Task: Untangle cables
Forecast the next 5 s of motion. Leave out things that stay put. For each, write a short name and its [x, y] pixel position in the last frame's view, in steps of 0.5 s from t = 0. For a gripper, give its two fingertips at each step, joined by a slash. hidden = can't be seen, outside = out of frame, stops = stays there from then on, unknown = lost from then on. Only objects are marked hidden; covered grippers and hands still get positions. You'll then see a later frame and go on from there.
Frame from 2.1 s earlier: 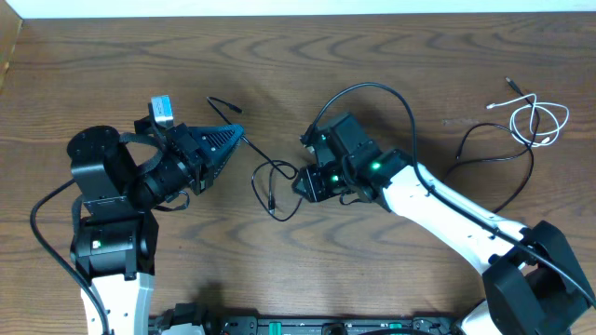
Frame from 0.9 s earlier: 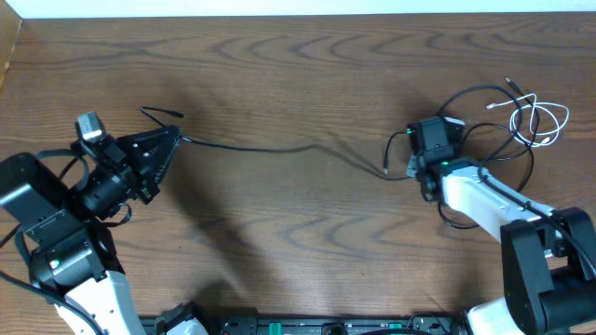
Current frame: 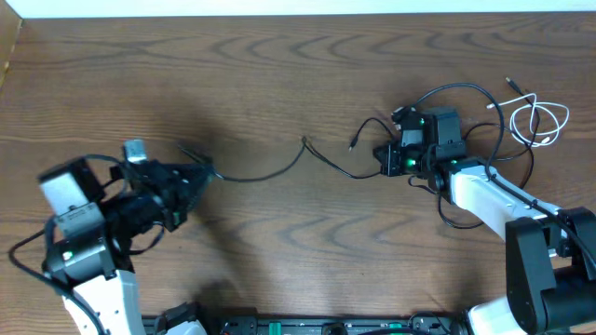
thin black cable: [302, 156] [298, 175] [315, 175] [318, 181] [322, 187] [319, 189] [316, 189] [315, 189] [321, 187] [333, 176] [355, 148]
robot's left gripper: [210, 166]/[210, 165] [251, 184]/[252, 183] [284, 181]/[285, 180] [285, 186]/[286, 185] [287, 200]/[293, 197] [270, 209]/[300, 194] [249, 208]/[283, 186] stops
robot's right gripper: [374, 152]/[374, 152] [342, 159]/[344, 155] [341, 172]/[340, 158] [343, 163]/[358, 147] [346, 172]/[369, 164] [339, 179]/[364, 166] [321, 204]/[348, 176] [334, 224]/[340, 199] [339, 226]/[339, 226] [341, 209]/[341, 209] [337, 169]/[337, 169]

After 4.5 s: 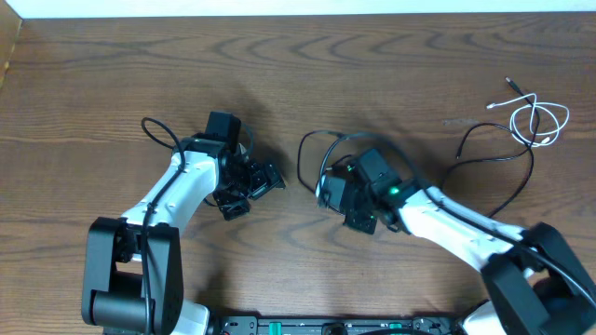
thin black cable: [333, 176] [355, 148] [376, 121] [398, 144] [419, 167] [419, 167] [419, 167] [417, 169] [418, 169] [414, 166] [390, 150]
robot's right gripper: [341, 209]/[341, 209] [337, 169]/[337, 169] [421, 67]/[421, 67] [497, 53]/[497, 53] [431, 126]/[473, 121] [381, 163]/[411, 158] [378, 185]/[406, 180] [382, 198]/[413, 186] [395, 193]/[395, 193] [389, 181]/[389, 181] [373, 149]/[373, 149]

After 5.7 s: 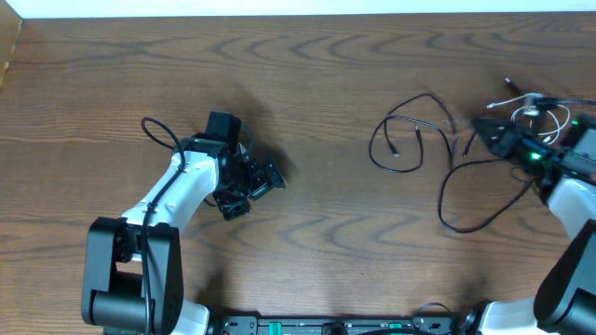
thin black cable: [415, 133] [406, 148] [401, 153] stops
robot's right gripper: [476, 121]/[476, 121] [510, 123]/[510, 123] [501, 118]/[513, 141] [462, 132]/[483, 156] [461, 144]/[491, 162] [481, 143]/[513, 154] [460, 151]/[499, 166] [453, 159]/[490, 177] [437, 163]/[473, 178] [423, 167]/[461, 179] [425, 172]/[464, 183]

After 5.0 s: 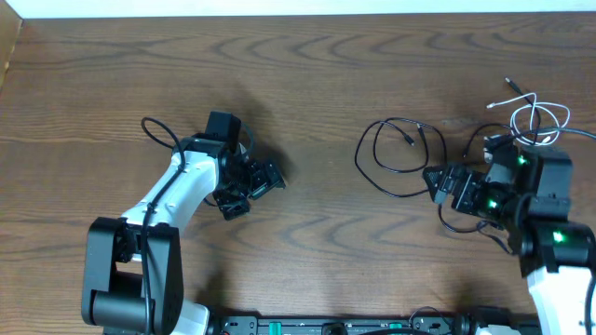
robot's right gripper: [425, 172]/[464, 183] [421, 211]/[459, 218] [419, 219]/[457, 222] [424, 225]/[463, 222] [422, 229]/[462, 227] [444, 198]/[493, 180] [429, 194]/[472, 180] [424, 197]/[464, 186] [424, 197]/[464, 186] [422, 198]/[465, 185] [432, 194]/[484, 182]

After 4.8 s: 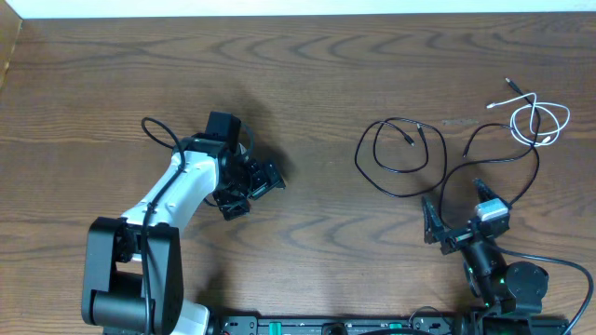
robot's left gripper: [249, 208]/[283, 185] [249, 208]/[283, 185] [249, 208]/[283, 185] [249, 208]/[283, 185] [249, 208]/[283, 185] [249, 208]/[283, 185] [249, 208]/[283, 185] [249, 208]/[283, 185] [240, 207]/[275, 185] [235, 206]/[271, 185] [231, 202]/[268, 182]
robot's right gripper: [424, 198]/[472, 182] [442, 190]/[496, 183] stops

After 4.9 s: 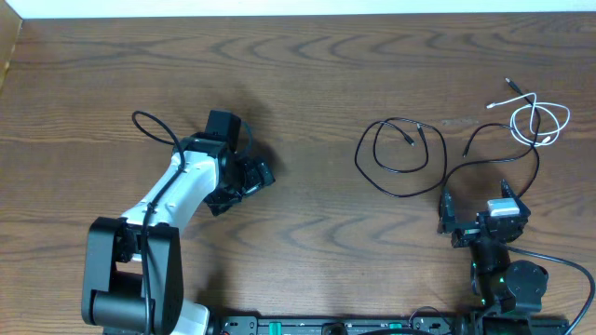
robot's left gripper: [232, 203]/[268, 182] [232, 191]/[270, 176] [233, 184]/[270, 169] [231, 183]/[269, 170] [232, 175]/[270, 164] [219, 150]/[262, 144] [194, 176]/[241, 171] [204, 164]/[248, 161] [204, 190]/[247, 190] [202, 195]/[242, 195] [195, 189]/[239, 191]

